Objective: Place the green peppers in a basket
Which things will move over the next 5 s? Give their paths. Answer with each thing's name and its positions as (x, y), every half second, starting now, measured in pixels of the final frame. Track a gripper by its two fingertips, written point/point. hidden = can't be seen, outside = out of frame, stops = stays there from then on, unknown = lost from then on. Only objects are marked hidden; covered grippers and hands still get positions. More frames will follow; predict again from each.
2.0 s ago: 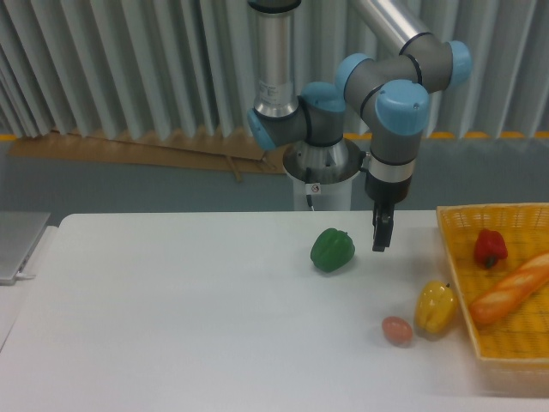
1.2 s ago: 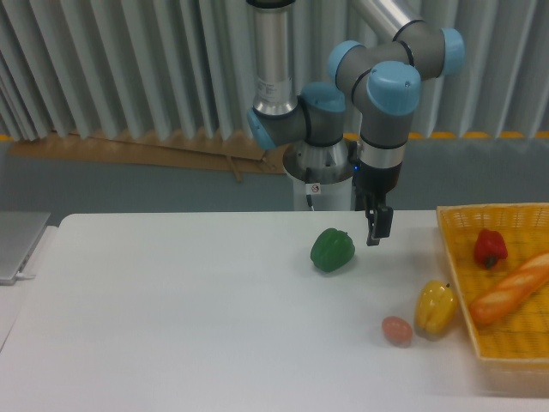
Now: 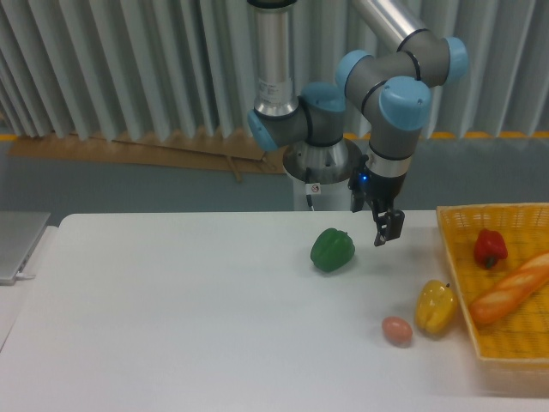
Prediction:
gripper: (379, 243)/(357, 212) (368, 244)/(343, 215) (353, 248)/(326, 218) (358, 253)/(332, 223) (361, 254)/(338, 223) (359, 260)/(338, 228) (347, 268)/(327, 235) (344, 267)/(326, 234) (343, 266)/(326, 233) (342, 265)/(324, 232) (343, 259)/(326, 225)

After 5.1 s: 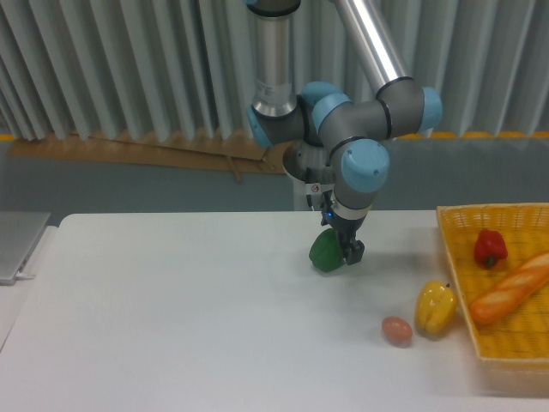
green bell pepper: (330, 251) (330, 251) (330, 252) (330, 255) (331, 257) (340, 253) (356, 245) (388, 241) (422, 243) (460, 249) (493, 255)
gripper: (343, 259)/(326, 225) (342, 259)/(326, 225) (342, 262)/(327, 228) (342, 268)/(328, 233) (340, 266)/(329, 242) (353, 261)/(343, 240) (361, 252)/(352, 233) (399, 246)/(388, 228) (428, 248)/(419, 229) (468, 258)/(464, 239) (508, 258)/(503, 240)

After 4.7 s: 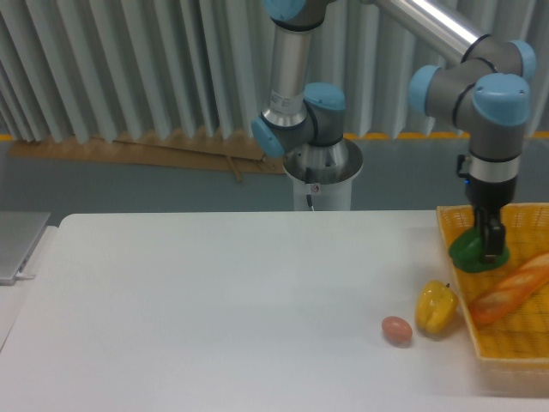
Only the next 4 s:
green bell pepper: (479, 251) (505, 258) (510, 269) (513, 288) (518, 311) (522, 329) stops
gripper: (486, 257)/(480, 238) (519, 263)/(514, 244) (522, 280)/(517, 260) (516, 288)/(509, 253) (504, 287)/(498, 255) (444, 284)/(439, 251) (394, 254)/(391, 220) (386, 225)/(384, 190) (345, 225)/(346, 190)

